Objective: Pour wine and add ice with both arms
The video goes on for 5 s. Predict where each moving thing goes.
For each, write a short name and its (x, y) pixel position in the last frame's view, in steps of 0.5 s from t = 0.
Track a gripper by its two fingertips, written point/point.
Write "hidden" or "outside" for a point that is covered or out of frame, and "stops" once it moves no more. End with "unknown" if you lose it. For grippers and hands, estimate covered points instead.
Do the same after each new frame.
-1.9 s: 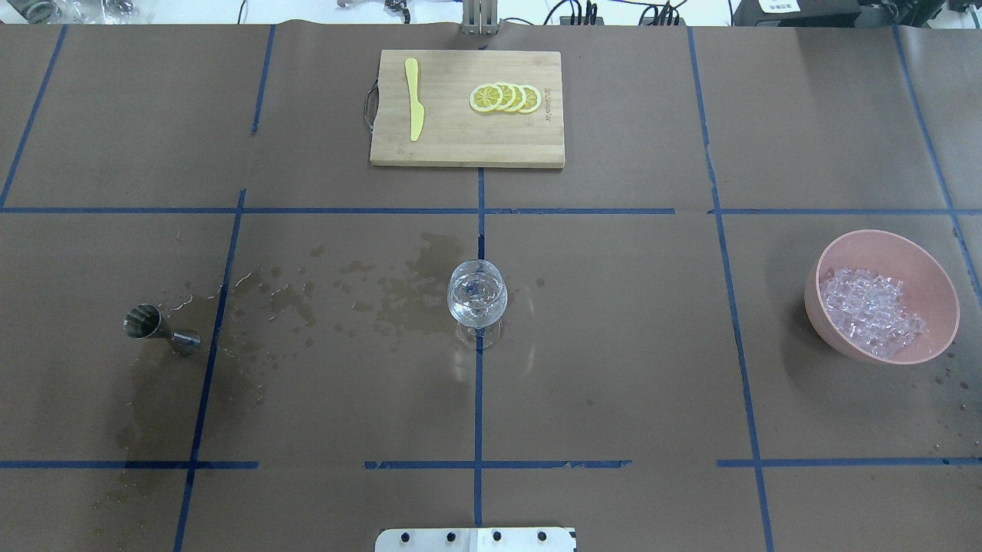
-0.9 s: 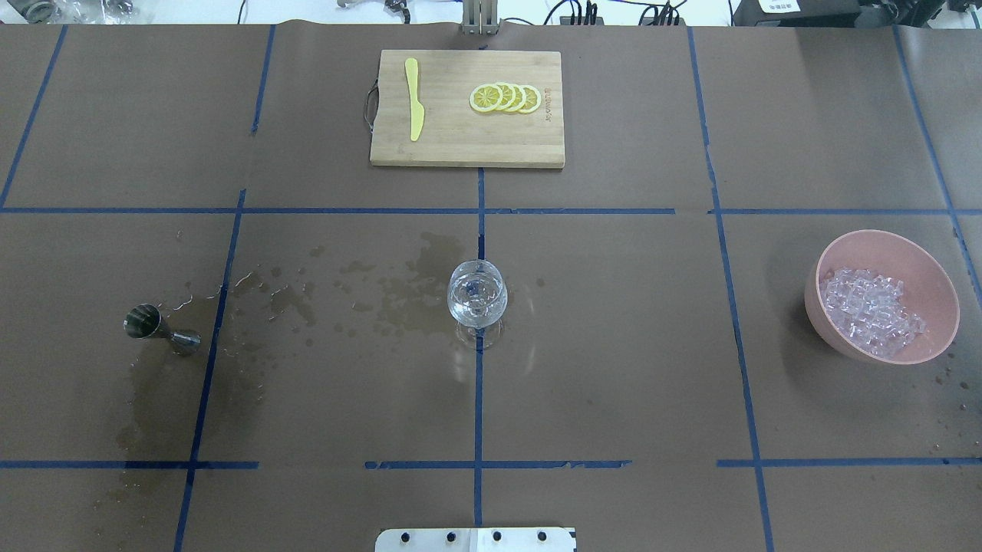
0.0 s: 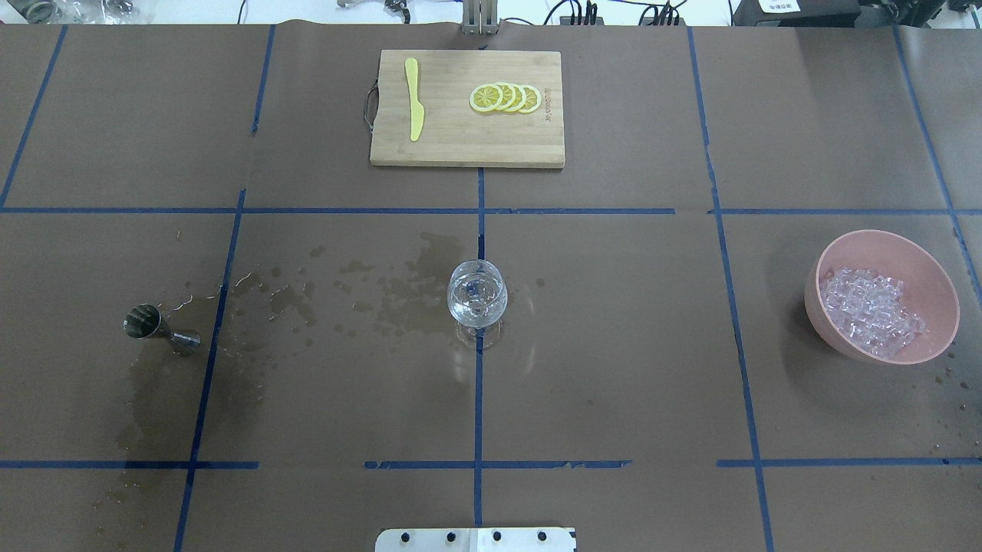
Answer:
robot's left gripper: outside outside outside outside/(36, 192) (104, 224)/(157, 232) (94, 261)/(153, 268) (90, 282)/(153, 289) (94, 302)/(157, 311) (106, 313)/(168, 322) (121, 319)/(182, 328) (134, 323)/(192, 331)

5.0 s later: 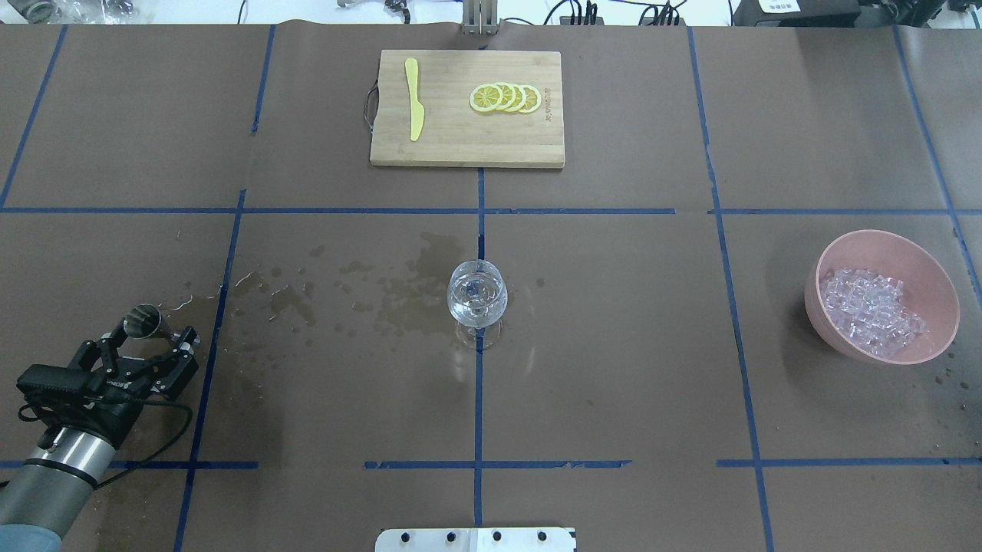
steel jigger: (161, 328) (161, 328) (159, 327) (154, 323) (149, 317) (146, 313) (178, 301) (238, 285) (296, 271) (343, 265) (389, 258)
robot's left gripper: (134, 323)/(193, 331) (139, 323)/(193, 330) (145, 321)/(190, 327) (162, 319)/(177, 321) (159, 316)/(172, 318) (157, 311)/(170, 313) (169, 290)/(184, 293) (229, 274)/(245, 279) (298, 261)/(315, 267) (347, 247)/(363, 254) (371, 243)/(385, 252)

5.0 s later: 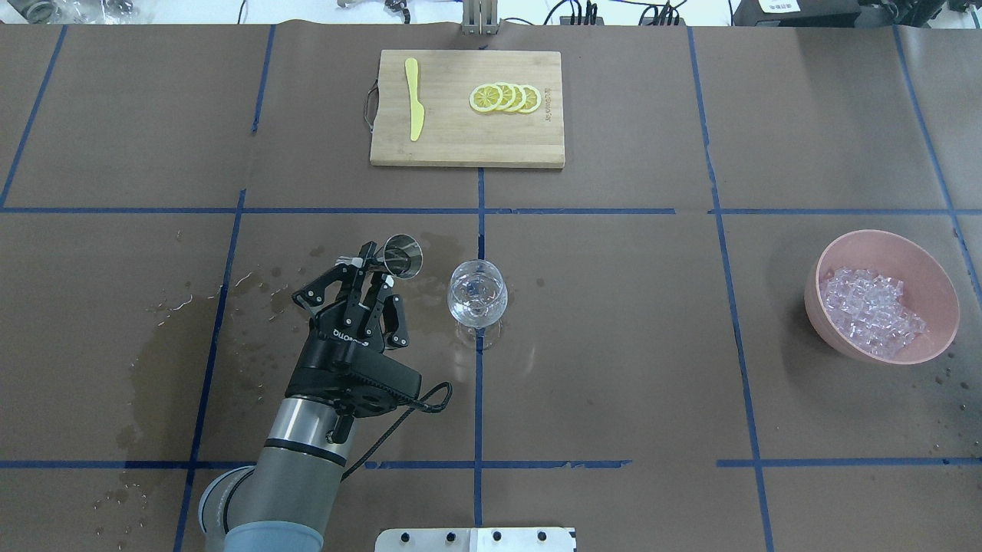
steel jigger: (391, 258) (404, 252) (417, 247) (427, 241) (423, 236) (420, 234) (419, 232) (348, 211) (267, 213) (156, 228) (120, 239)
robot's left gripper: (372, 243)/(386, 252) (400, 238)/(412, 248) (421, 231)/(430, 241) (422, 219)/(428, 230) (420, 212)/(423, 223) (421, 213)/(421, 223) (418, 208)/(418, 218) (351, 181)/(359, 191) (255, 192)/(265, 201) (137, 207)/(152, 215) (119, 221)/(137, 229)
robot's right gripper: outside outside outside outside outside outside outside (976, 199)/outside (973, 196)/outside stops

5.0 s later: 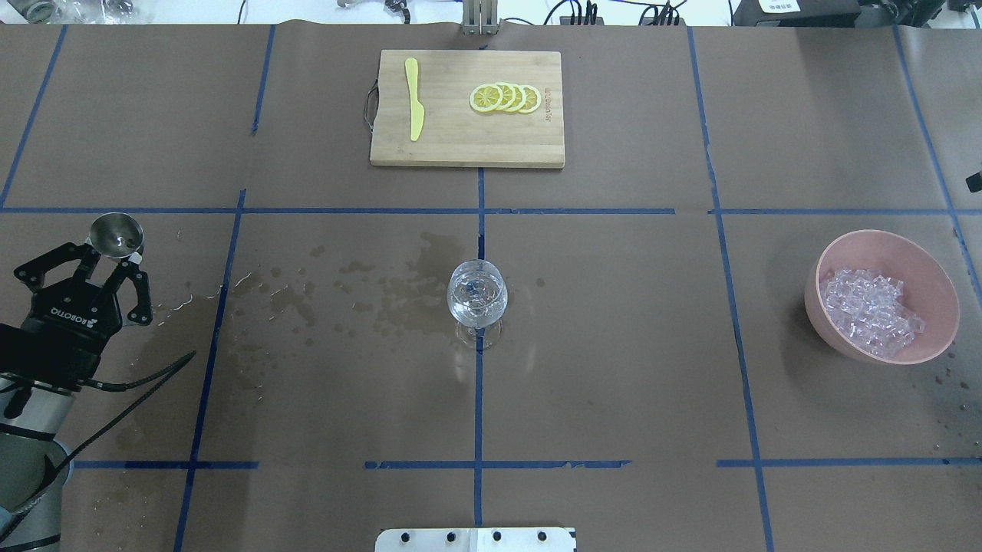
steel jigger: (118, 239) (125, 248) (120, 267) (105, 296) (95, 316) (100, 335) (104, 345) (106, 349) (107, 353) (105, 360) (104, 365)
robot's left gripper: (120, 222)/(138, 229) (141, 238)/(156, 244) (130, 270)/(143, 277) (121, 296)/(133, 301) (108, 312)/(121, 315) (115, 332)/(127, 336) (118, 342)/(130, 346) (120, 344)/(132, 348) (121, 347)/(134, 351) (119, 348)/(137, 353) (111, 350)/(146, 362)

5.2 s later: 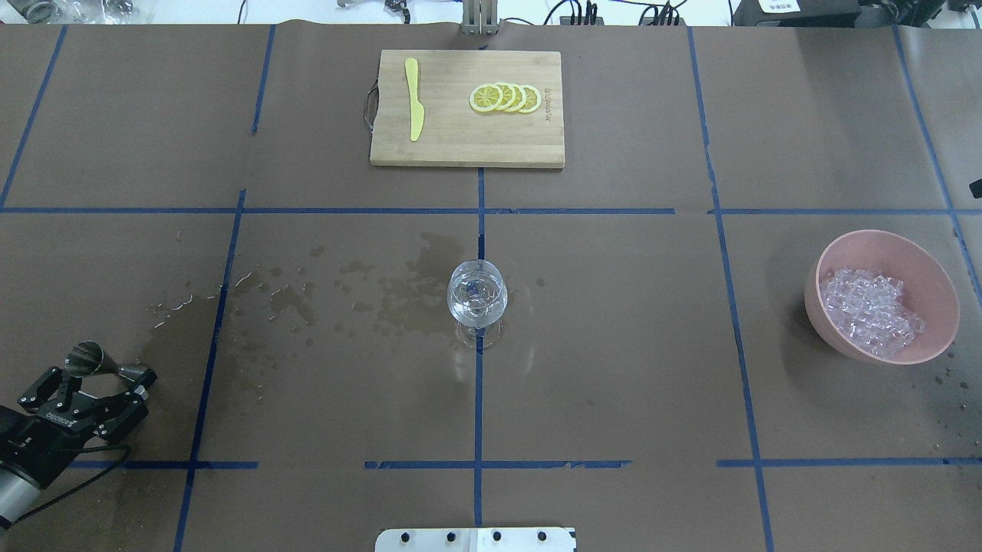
robot's left gripper: (106, 354)/(151, 371) (80, 361)/(130, 386) (57, 380)/(104, 413) (14, 376)/(62, 411) outside/(13, 327) outside/(1, 240) outside outside outside outside outside
robot's right gripper: (976, 198)/outside (980, 203)/outside (980, 204)/outside (980, 204)/outside (980, 204)/outside (979, 201)/outside (935, 208)/outside (890, 257)/(947, 253) (880, 283)/(939, 278) (857, 293)/(911, 292) (870, 303)/(892, 302)

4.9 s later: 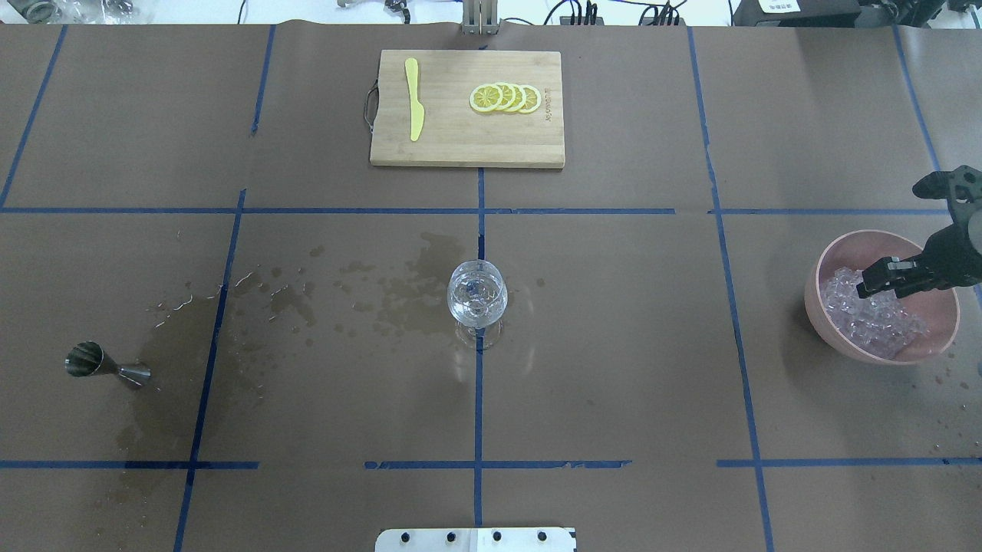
clear ice cube: (878, 301) (878, 301) (861, 263) (814, 226) (587, 242) (485, 264) (477, 268) (471, 274) (477, 293) stops
robot's right gripper: (864, 300)/(896, 299) (876, 307)/(891, 307) (864, 269)/(879, 269) (767, 207)/(783, 211) (574, 243)/(592, 250) (462, 268)/(480, 275) (455, 272)/(474, 279) (464, 276)/(484, 284) (452, 267)/(510, 290) (554, 237)/(621, 263) (793, 191)/(860, 203)

